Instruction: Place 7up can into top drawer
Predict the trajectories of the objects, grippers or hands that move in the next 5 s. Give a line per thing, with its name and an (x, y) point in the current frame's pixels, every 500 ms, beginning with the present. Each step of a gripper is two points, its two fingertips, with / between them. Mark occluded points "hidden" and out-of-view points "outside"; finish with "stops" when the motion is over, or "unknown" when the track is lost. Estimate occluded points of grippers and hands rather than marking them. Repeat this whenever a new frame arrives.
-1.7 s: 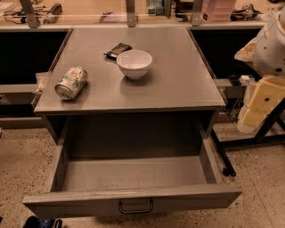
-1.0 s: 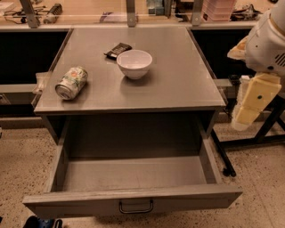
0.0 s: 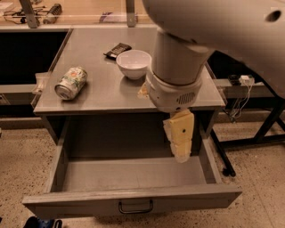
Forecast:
white and green 7up can: (72, 83) (72, 83) (72, 83) (72, 83) (72, 83) (72, 83) (72, 83) (70, 83) (70, 85) (74, 88) (84, 95)
robot gripper: (182, 160)/(139, 95) (168, 142)/(118, 85) (155, 126)/(100, 79) (143, 111)/(83, 76) (131, 97)/(66, 73) (112, 87)/(51, 71) (93, 77)/(36, 69) (85, 86)/(49, 80) (83, 90)/(57, 84) (86, 94)/(61, 87) (96, 102)/(72, 92)

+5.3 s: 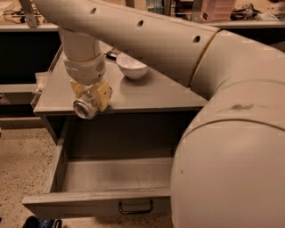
white and green 7up can: (92, 101) (93, 101) (98, 100) (109, 106) (120, 118) (133, 135) (137, 148) (142, 148) (152, 149) (163, 156) (166, 162)
robot gripper: (103, 109)/(81, 96) (104, 109)/(82, 95) (108, 112)/(88, 95) (117, 119)/(100, 99) (124, 132)/(114, 111) (132, 149)/(131, 126) (134, 162)/(138, 138) (139, 162)/(142, 139) (149, 163)/(150, 141) (161, 168)/(161, 148) (164, 173)/(167, 154)

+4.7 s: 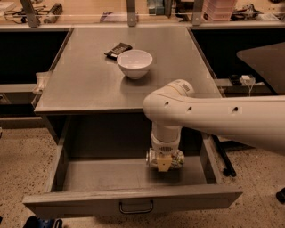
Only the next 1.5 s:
white and green 7up can: (165, 159) (166, 163) (166, 165) (166, 166)
robot gripper: (163, 171)/(165, 151) (165, 175)/(167, 155) (165, 177)/(168, 157) (164, 178)/(168, 157)

